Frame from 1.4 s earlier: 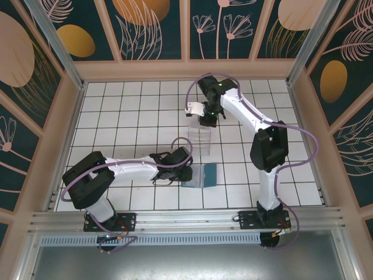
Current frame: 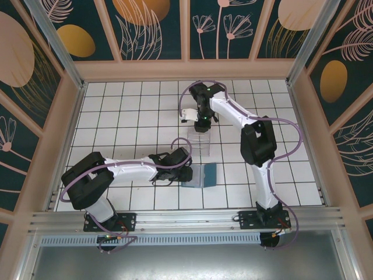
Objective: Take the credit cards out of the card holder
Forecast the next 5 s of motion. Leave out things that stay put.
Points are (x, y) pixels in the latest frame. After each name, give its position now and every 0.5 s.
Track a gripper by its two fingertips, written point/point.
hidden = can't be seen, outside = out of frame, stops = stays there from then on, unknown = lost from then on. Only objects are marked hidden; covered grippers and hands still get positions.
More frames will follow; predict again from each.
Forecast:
robot's left gripper: (181, 175)/(189, 176) (181, 175)/(189, 176) (181, 175)/(189, 176) (181, 175)/(189, 176) (181, 175)/(189, 175) (185, 169)/(189, 169) (177, 174)/(177, 174) (175, 177)/(175, 177) stops
robot's right gripper: (200, 130)/(200, 127) (200, 125)/(200, 120) (199, 122)/(200, 115) (195, 112)/(199, 108) (198, 133)/(201, 132) (196, 149)/(199, 149) (193, 164)/(199, 164) (187, 171)/(196, 171) (187, 175)/(197, 174) (191, 175)/(196, 174) (188, 174)/(196, 173)

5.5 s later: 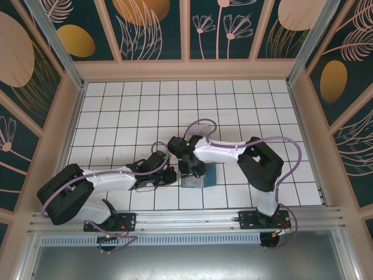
teal card holder: (198, 176) (198, 176) (194, 175) (187, 175) stops
pale pink card: hidden (193, 176) (189, 175) (183, 175) stops
robot's left gripper: (175, 178)/(175, 178) (175, 177)/(175, 177) (172, 172)/(173, 172) (173, 172)/(173, 172) (174, 174)/(174, 174) (175, 176)/(176, 176) (179, 173)/(179, 173) (186, 170)/(186, 170) (196, 172)/(196, 172) (197, 171)/(197, 171) (186, 166)/(187, 166)
robot's right gripper: (188, 176)/(196, 174) (190, 175)/(193, 174) (188, 174)/(190, 174) (180, 172)/(182, 172) (180, 173)/(182, 173) (181, 172)/(184, 172) (183, 168)/(190, 169) (198, 161)/(205, 163) (203, 160)/(210, 163) (204, 162)/(211, 164) (196, 163)/(203, 165)

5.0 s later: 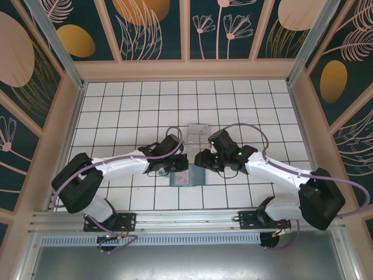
robot's left gripper: (187, 166)/(187, 166) (176, 171)/(176, 171) (175, 172)/(175, 172) stops
robot's right gripper: (196, 163)/(203, 165) (188, 164)/(194, 166) (185, 167)/(190, 169) (186, 171)/(190, 173) (187, 174)/(190, 175) stops

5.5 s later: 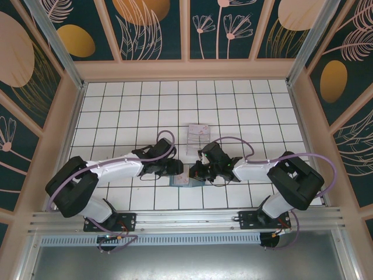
pale pink card: (182, 175) (182, 174) (185, 174) (185, 174) (185, 174) (185, 174) (187, 174) (193, 171) (199, 162) (201, 140) (199, 133)
robot's right gripper: (189, 176)/(189, 176) (189, 175)/(189, 175) (192, 174)/(192, 174) (191, 174)/(193, 175) (190, 175)/(193, 177) (189, 175)/(191, 175) (191, 174)/(191, 174) (198, 173)/(198, 173) (202, 163)/(203, 163) (204, 145)/(205, 145) (207, 133)/(208, 133)

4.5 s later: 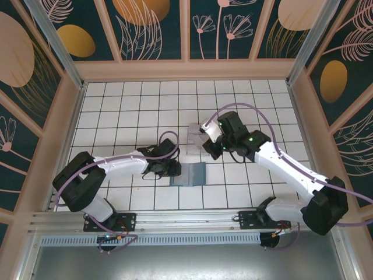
pale pink card: (201, 140) (199, 133) (198, 126) (198, 126) (199, 127) (199, 125) (198, 123) (199, 125) (199, 128) stops
robot's right gripper: (204, 145)/(205, 145) (207, 134)/(207, 134) (204, 126)/(204, 125) (204, 127)/(204, 127) (203, 130)/(203, 130) (200, 129)/(201, 123) (201, 123)/(202, 115) (198, 138)/(201, 121) (200, 135)/(204, 118) (201, 125)/(205, 108) (200, 118)/(208, 104)

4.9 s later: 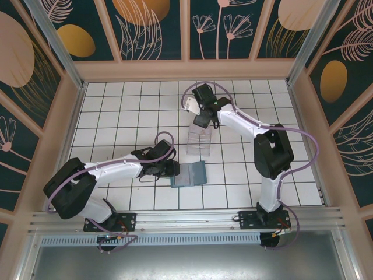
teal card holder: (188, 174) (188, 174) (188, 174) (188, 174) (188, 174) (187, 175) (185, 175) (184, 174) (182, 174) stops
robot's left gripper: (169, 171)/(177, 170) (168, 168)/(176, 167) (160, 162)/(168, 160) (146, 159)/(153, 156) (145, 160)/(153, 157) (146, 160)/(153, 158) (156, 163)/(160, 162) (166, 166)/(169, 166) (164, 166)/(167, 165) (169, 170)/(171, 169) (173, 167)/(175, 166)
robot's right gripper: (201, 120)/(207, 104) (198, 112)/(210, 107) (186, 148)/(195, 146) (176, 171)/(185, 169) (176, 176)/(185, 173) (178, 175)/(183, 174) (178, 173)/(181, 173) (180, 170)/(183, 170) (178, 170)/(180, 169) (179, 170)/(183, 169) (190, 171)/(196, 171)

